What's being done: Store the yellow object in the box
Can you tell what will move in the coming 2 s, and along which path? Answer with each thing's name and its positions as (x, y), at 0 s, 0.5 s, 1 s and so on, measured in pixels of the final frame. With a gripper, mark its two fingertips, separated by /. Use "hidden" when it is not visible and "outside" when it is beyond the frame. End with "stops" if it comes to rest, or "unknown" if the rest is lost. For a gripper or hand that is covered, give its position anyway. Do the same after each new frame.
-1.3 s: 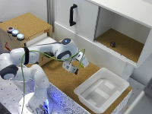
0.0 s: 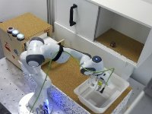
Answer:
yellow cube: (100, 83) (101, 85) (102, 87) stops
gripper: (102, 83)/(100, 82) (103, 85)/(100, 84) (106, 84)/(101, 81) (103, 77)/(95, 73) (91, 67)/(82, 64)

